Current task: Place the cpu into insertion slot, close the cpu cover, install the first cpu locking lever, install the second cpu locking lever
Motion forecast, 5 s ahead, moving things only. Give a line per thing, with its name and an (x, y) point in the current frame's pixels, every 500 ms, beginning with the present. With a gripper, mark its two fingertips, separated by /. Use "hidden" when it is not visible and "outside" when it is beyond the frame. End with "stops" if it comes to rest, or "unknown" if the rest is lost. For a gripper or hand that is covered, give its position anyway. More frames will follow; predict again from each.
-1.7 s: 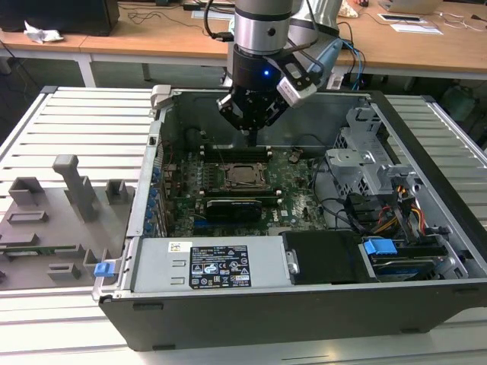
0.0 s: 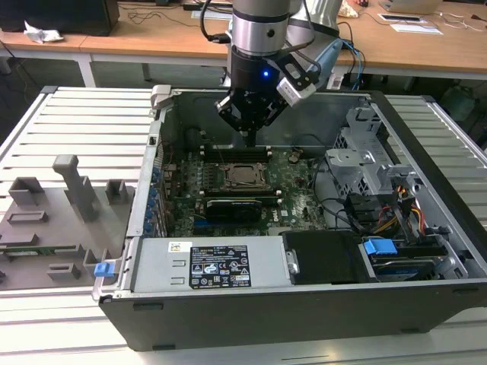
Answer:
gripper: (250, 147)/(249, 147) (249, 147)/(248, 147) (246, 148)/(246, 148) (241, 148)/(240, 148) (240, 149)/(239, 149) (238, 150)/(237, 150) (235, 150)/(234, 150) (233, 150)/(233, 150) (230, 150)/(230, 150) (221, 151)/(221, 151) (219, 153)/(218, 153)

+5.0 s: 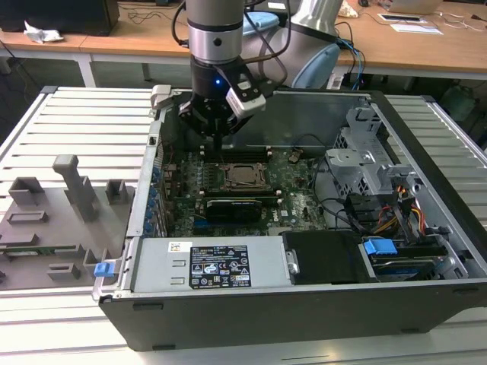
gripper: (219, 153)/(218, 153) (215, 154)/(215, 154) (211, 155)/(211, 155) (210, 151)/(210, 151) (210, 149)/(210, 149) (210, 148)/(210, 148) (212, 147)/(212, 147) (216, 147)/(215, 147) stops

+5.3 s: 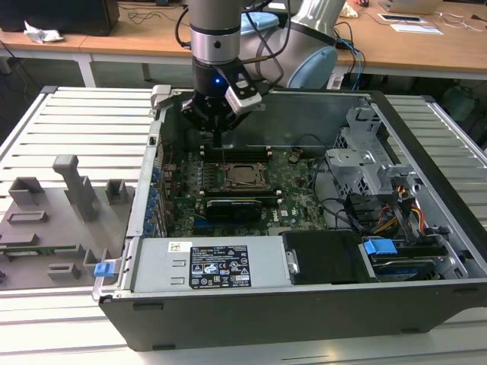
metal CPU locking lever: (223, 151) (223, 151) (224, 151) (224, 151) (225, 151) (226, 151) (237, 153) stops
gripper: (218, 147)/(218, 147) (219, 147)/(219, 147) (220, 147)/(219, 147) (220, 147)/(220, 147) (222, 147)/(221, 147) (224, 148)/(223, 148) (228, 149)/(227, 149) (230, 149)/(230, 149) (232, 149)/(232, 149) (236, 151)/(236, 151) (238, 152)/(237, 152)

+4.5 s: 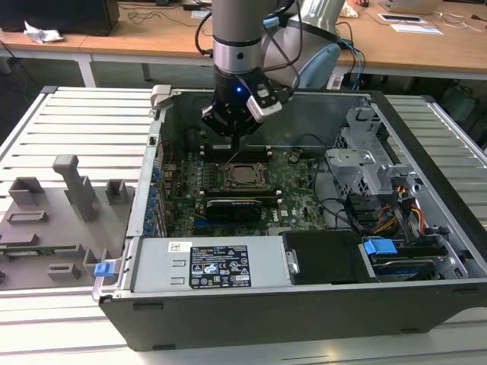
metal CPU locking lever: (237, 153) (238, 154) (239, 156) (240, 157) (241, 159) (241, 160) (242, 160) stops
gripper: (236, 151)/(236, 151) (238, 152)/(237, 152) (240, 153)/(240, 153) (243, 154)/(243, 154) (247, 155)/(247, 155) (249, 157)/(249, 157) (250, 158)/(250, 158) (251, 159)/(251, 159) stops

